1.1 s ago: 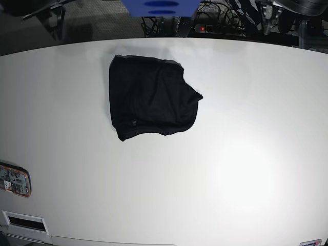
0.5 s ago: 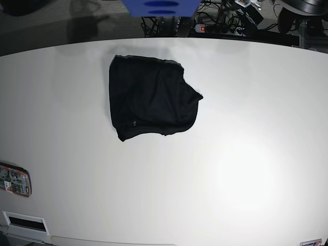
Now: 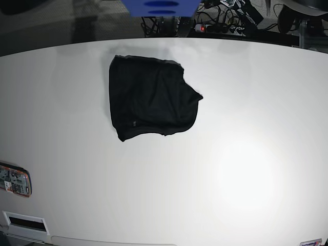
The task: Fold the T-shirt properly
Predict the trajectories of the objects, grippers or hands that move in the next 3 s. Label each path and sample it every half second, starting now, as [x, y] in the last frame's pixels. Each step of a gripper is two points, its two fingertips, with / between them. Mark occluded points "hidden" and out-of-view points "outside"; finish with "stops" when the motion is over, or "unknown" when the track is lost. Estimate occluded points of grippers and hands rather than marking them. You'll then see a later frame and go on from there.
robot's left gripper: [209, 11]/[209, 11] outside [218, 6]/[218, 6] [217, 9]/[217, 9] [217, 12]/[217, 12] [214, 13]/[214, 13] [199, 16]/[199, 16]
robot's right gripper: outside outside [117, 19]/[117, 19] [128, 14]/[128, 14] [126, 5]/[126, 5] [126, 13]/[126, 13] [126, 14]/[126, 14]

